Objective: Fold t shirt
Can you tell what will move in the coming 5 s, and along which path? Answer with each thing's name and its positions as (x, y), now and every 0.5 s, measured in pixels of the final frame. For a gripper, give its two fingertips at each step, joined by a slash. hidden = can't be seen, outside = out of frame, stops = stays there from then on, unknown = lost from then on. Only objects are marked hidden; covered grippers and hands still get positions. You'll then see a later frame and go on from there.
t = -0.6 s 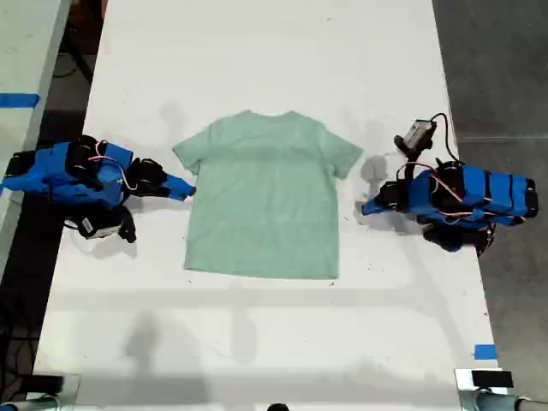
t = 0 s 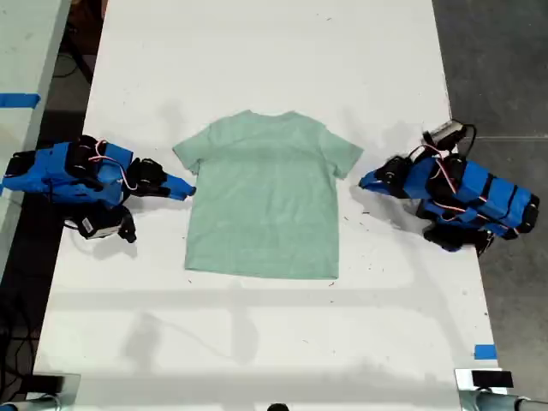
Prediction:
robot's right gripper: (365, 182)/(366, 184) (366, 189)/(367, 190) (366, 191)/(367, 191) (365, 193)/(366, 194) (372, 182)/(373, 183) (374, 179)/(375, 179) (368, 149)/(386, 155) (350, 137)/(352, 137) (280, 169)/(287, 168) (334, 149)/(338, 149) (367, 203)/(368, 203)

